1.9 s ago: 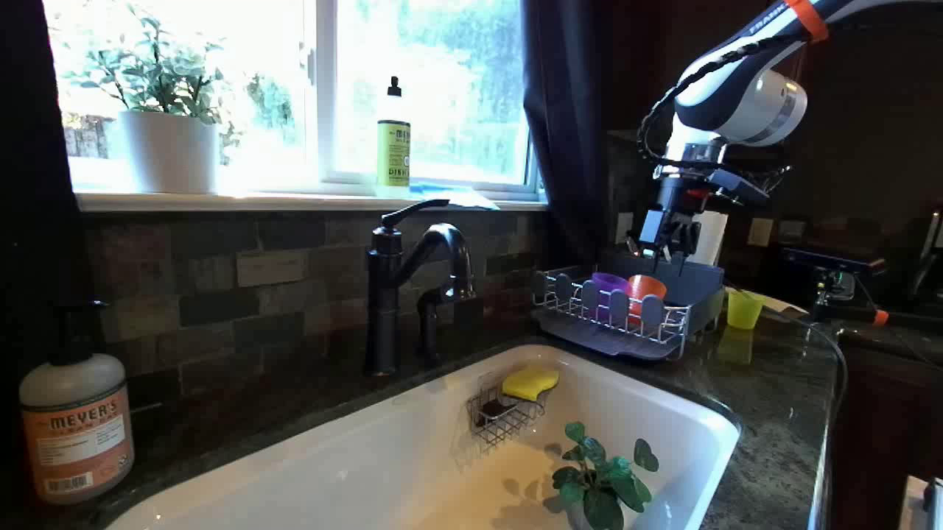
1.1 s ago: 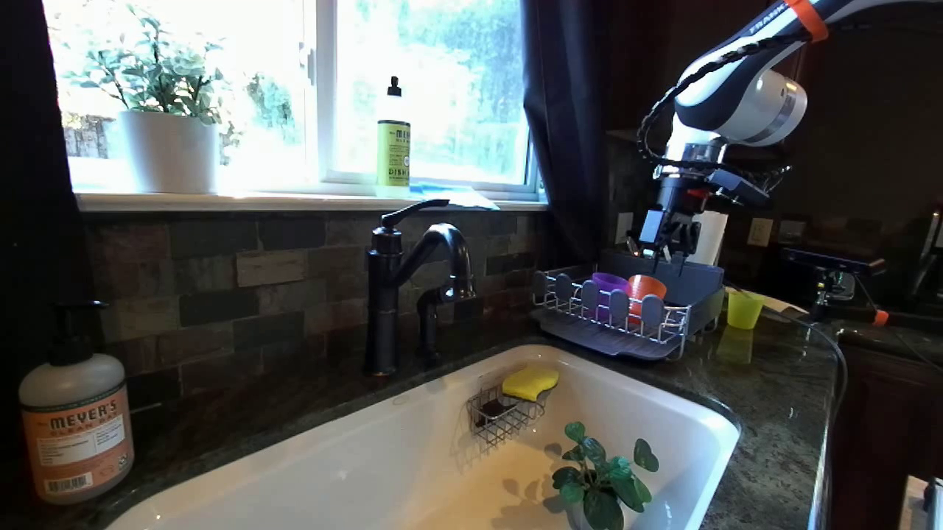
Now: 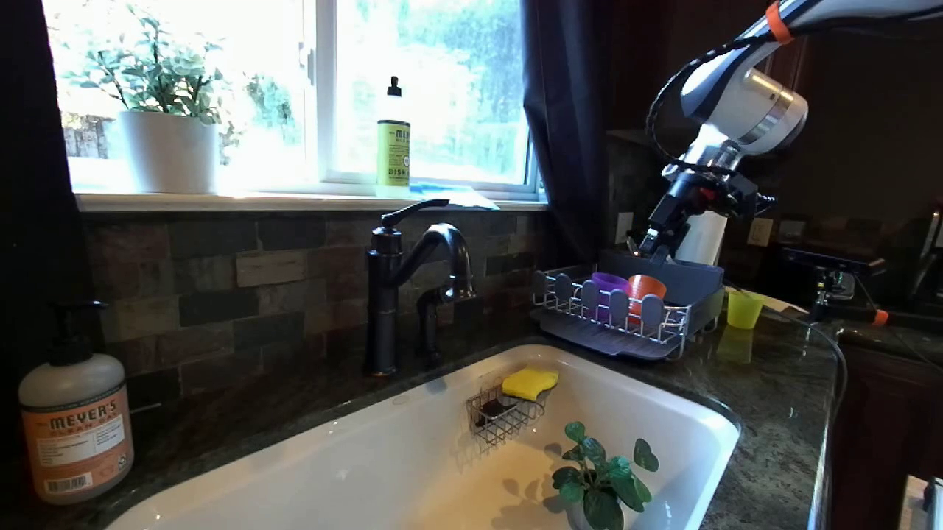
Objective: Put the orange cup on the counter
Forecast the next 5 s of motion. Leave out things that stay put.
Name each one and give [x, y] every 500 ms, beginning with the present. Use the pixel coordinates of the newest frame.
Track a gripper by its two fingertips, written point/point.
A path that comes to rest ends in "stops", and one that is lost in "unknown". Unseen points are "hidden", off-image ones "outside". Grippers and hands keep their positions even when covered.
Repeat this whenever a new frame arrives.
orange cup: [642, 297] [642, 297] [642, 297] [640, 299] [648, 281] [657, 261] [669, 251] [683, 250] [698, 249] [715, 259] [735, 276]
gripper: [656, 265]/[647, 254] [667, 272]/[654, 259] [649, 280]/[636, 269] [634, 281]/[630, 278] [637, 277]/[636, 277] [643, 237]/[642, 237] [668, 240]/[666, 240] [680, 241]/[679, 241] [687, 227]/[685, 227] [690, 235]/[688, 235] [711, 253]/[709, 253]

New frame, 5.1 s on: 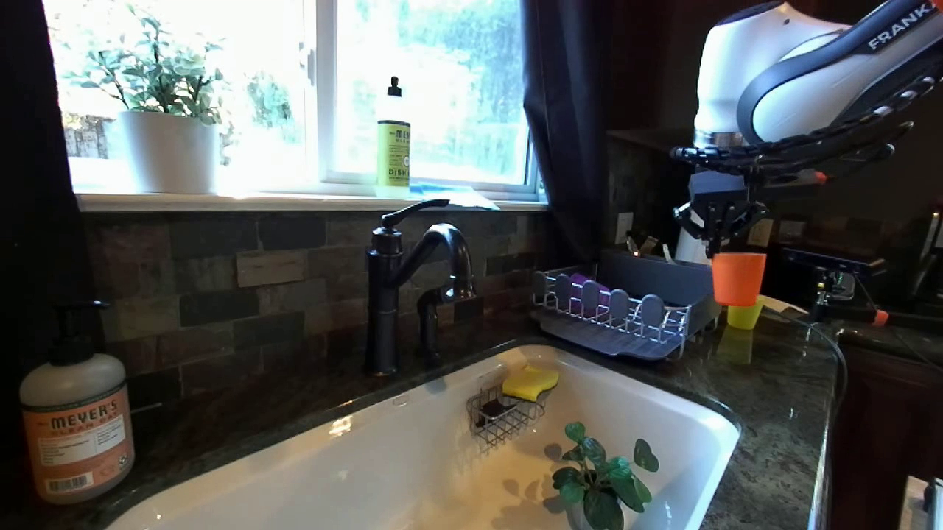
orange cup: [738, 278] [749, 282] [750, 283] [749, 285] [749, 287] [730, 309] [719, 331] [718, 335] [731, 342] [754, 356] [765, 365]
gripper: [713, 254]/[711, 254] [724, 258]/[722, 258] [723, 258]/[721, 258] [717, 257]/[715, 257] [723, 260]/[721, 260] [713, 283]/[711, 283] [700, 304]/[698, 304] [694, 305]/[692, 304] [712, 312]/[710, 312] [731, 325]/[728, 325] [744, 337]/[742, 337]

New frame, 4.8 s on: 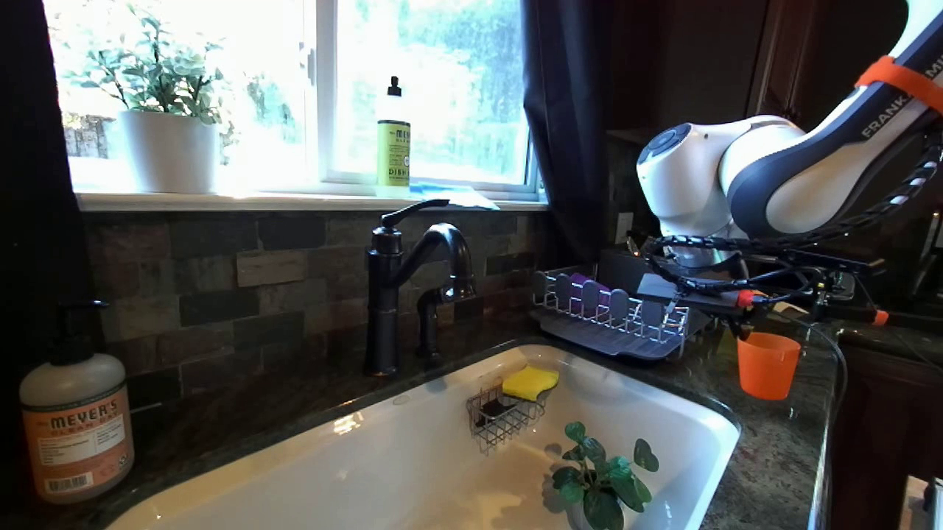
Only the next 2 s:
orange cup: [768, 365] [762, 364] [741, 366] stops
gripper: [741, 334]/[739, 333] [737, 334]/[734, 334] [713, 338]/[711, 338] [723, 339]/[702, 335] [726, 307]/[676, 297]

